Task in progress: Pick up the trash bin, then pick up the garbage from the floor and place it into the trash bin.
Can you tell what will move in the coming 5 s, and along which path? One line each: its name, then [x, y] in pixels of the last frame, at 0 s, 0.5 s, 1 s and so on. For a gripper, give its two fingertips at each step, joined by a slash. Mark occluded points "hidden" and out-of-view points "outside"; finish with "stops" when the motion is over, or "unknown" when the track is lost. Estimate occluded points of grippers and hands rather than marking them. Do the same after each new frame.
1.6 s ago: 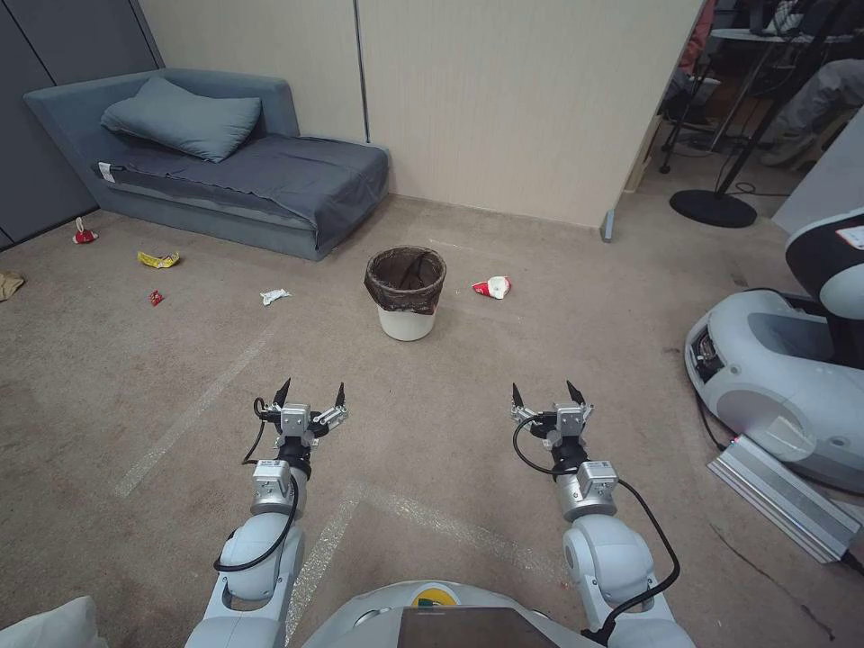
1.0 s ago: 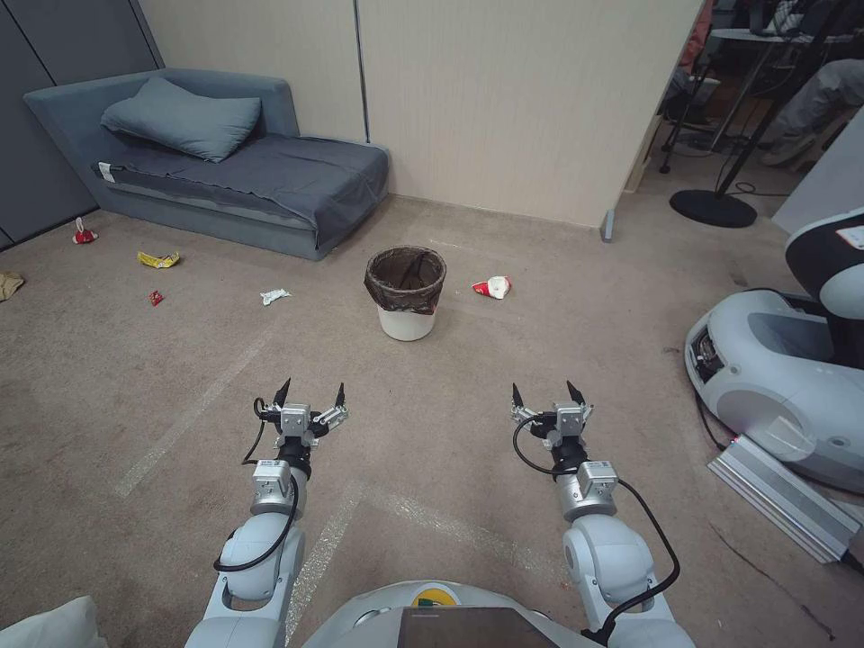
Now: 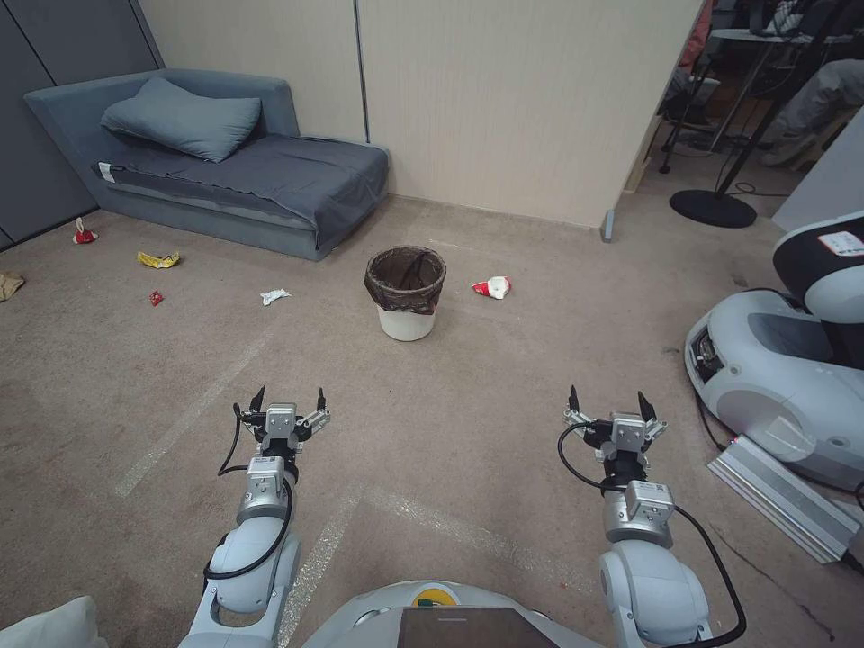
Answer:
white trash bin with dark liner: [405, 293] [405, 297] [404, 300] [403, 307] [403, 321] [402, 335] [402, 349] [402, 366] [401, 386] [400, 404] [400, 414]
red and white paper wrapper: [493, 288] [493, 290] [494, 293] [495, 299] [498, 310] [501, 321] [504, 332] [508, 345] [511, 362] [515, 377] [517, 383]
robot's left gripper: [266, 387]/[323, 387] [268, 387]/[325, 386] [269, 385]/[326, 385] [272, 385]/[328, 385] [270, 386]/[326, 387] [262, 408]/[319, 407] [254, 408]/[313, 407] [258, 406]/[316, 405] [260, 406]/[318, 406] [261, 405]/[319, 405] [265, 398]/[321, 399]

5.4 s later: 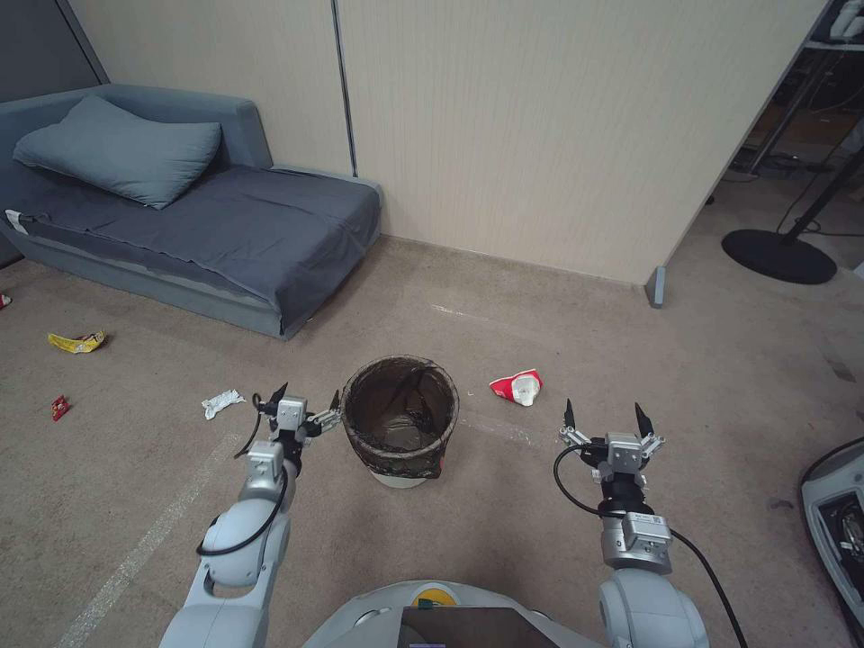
white trash bin with dark liner: [400, 420] [400, 420] [400, 420] [386, 418] [390, 418] [391, 423] [389, 418] [383, 407] [374, 397] [358, 416] [350, 420]
robot's left gripper: [289, 384]/[340, 389] [311, 370]/[359, 377] [322, 386]/[367, 391] [321, 393]/[365, 397] [331, 396]/[369, 400] [338, 400]/[353, 402] [337, 399]/[348, 400] [332, 386]/[334, 386] [324, 353]/[326, 353] [304, 380]/[306, 380] [299, 385]/[301, 385]
robot's right gripper: [634, 406]/[569, 401] [627, 409]/[564, 403] [621, 413]/[560, 405] [618, 415]/[559, 408] [617, 414]/[558, 406] [614, 412]/[556, 404] [617, 408]/[558, 401] [623, 403]/[564, 395] [632, 397]/[571, 388] [645, 396]/[581, 386] [649, 395]/[584, 384]

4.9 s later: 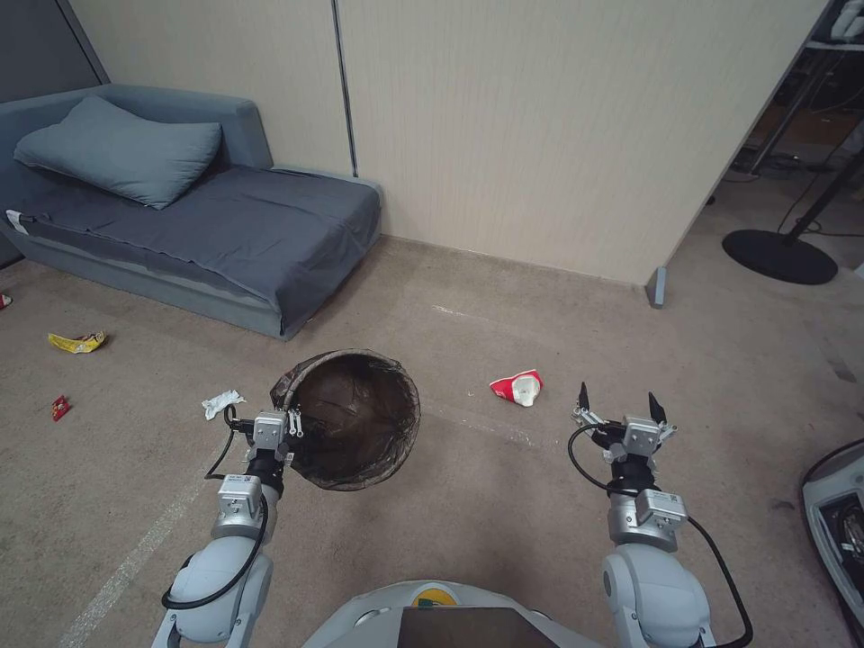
white trash bin with dark liner: [350, 420] [351, 420] [352, 420] [353, 420] [354, 418] [355, 418] [356, 414] [359, 409] [360, 403] stops
red and white paper wrapper: [518, 387] [523, 404] [528, 423] [534, 444] [540, 468] [545, 488] [548, 499] stops
robot's left gripper: [298, 384]/[299, 385] [298, 385]/[300, 385] [300, 385]/[302, 385] [300, 384]/[302, 384] [301, 384]/[303, 384] [301, 383]/[303, 384] [303, 379]/[304, 379] [302, 371]/[304, 371] [303, 366]/[305, 366] stops
robot's right gripper: [649, 395]/[584, 384] [647, 395]/[583, 385] [649, 397]/[584, 386] [649, 397]/[584, 387] [649, 397]/[584, 386] [649, 396]/[583, 386] [632, 393]/[571, 390] [611, 409]/[562, 425] [591, 433]/[560, 468] [588, 446]/[564, 484] [577, 464]/[559, 504]

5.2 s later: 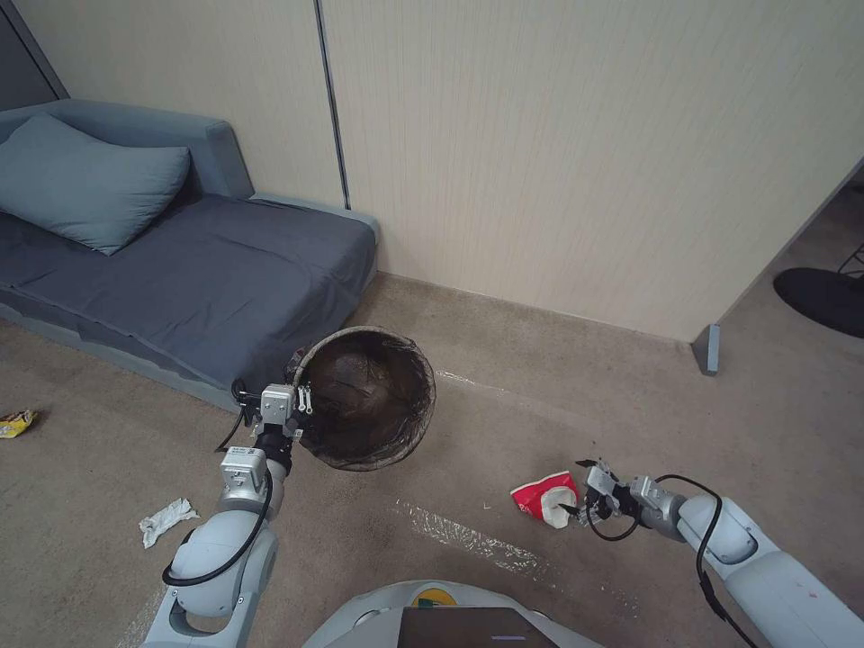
white trash bin with dark liner: [365, 398] [365, 396] [365, 394] [363, 394] [365, 392] [366, 389] [368, 388] [369, 393] [371, 397] [377, 404] [382, 408]
red and white paper wrapper: [548, 499] [548, 499] [548, 499] [547, 499] [547, 505] [547, 511] [544, 501] [531, 428] [518, 355] [484, 337] [449, 358]
robot's left gripper: [308, 362]/[310, 362] [309, 360]/[311, 360] [309, 359]/[310, 359] [307, 359]/[309, 359] [308, 357]/[309, 357] [310, 353]/[312, 353] [311, 351]/[312, 351] [313, 352]/[314, 353] [317, 362]/[318, 362] [326, 368]/[328, 368] [340, 376]/[342, 377]
robot's right gripper: [578, 467]/[561, 507] [569, 471]/[556, 514] [557, 474]/[546, 518] [547, 485]/[537, 529] [541, 502]/[535, 527] [541, 517]/[538, 527] [539, 519]/[539, 519] [536, 446]/[536, 446] [508, 349]/[507, 349] [470, 327]/[469, 327] [422, 365]/[422, 366]

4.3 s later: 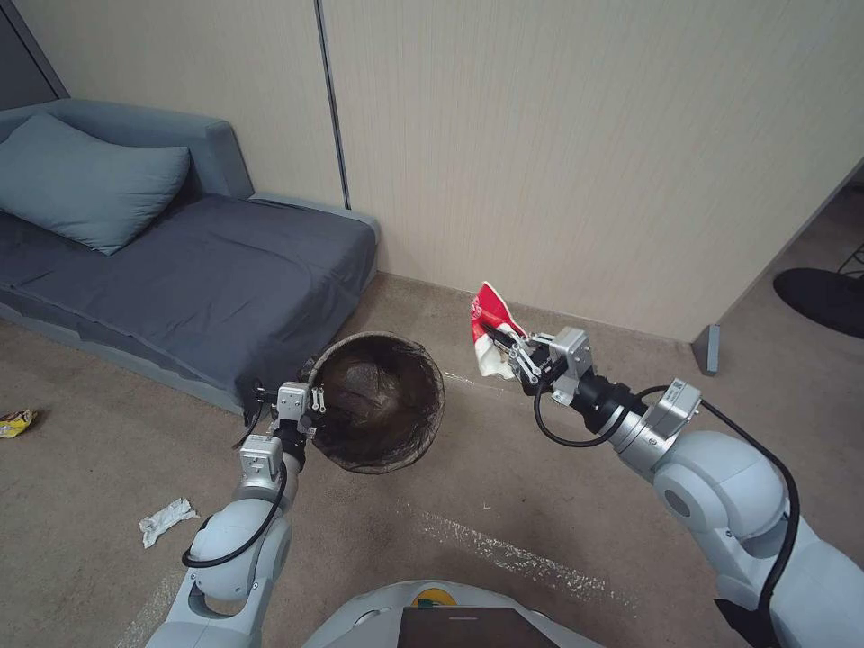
red and white paper wrapper: [495, 331] [461, 351] [426, 371] [413, 381] [386, 407] [370, 420] [364, 415] stops
robot's left gripper: [323, 366]/[324, 366] [337, 376]/[338, 376] [342, 376]/[343, 376] [341, 374]/[343, 374] [342, 372]/[344, 372] [342, 373]/[344, 373] [330, 367]/[331, 368] [326, 366]/[328, 366] [327, 369]/[329, 369] stops
robot's right gripper: [485, 325]/[485, 325] [440, 346]/[440, 346] [410, 371]/[410, 372] [399, 381]/[399, 382] [410, 369]/[388, 395] [443, 342]/[404, 384] [557, 314]/[500, 341] [630, 383]/[565, 394] [651, 412]/[581, 414] [646, 401]/[576, 404] [642, 398]/[574, 401]

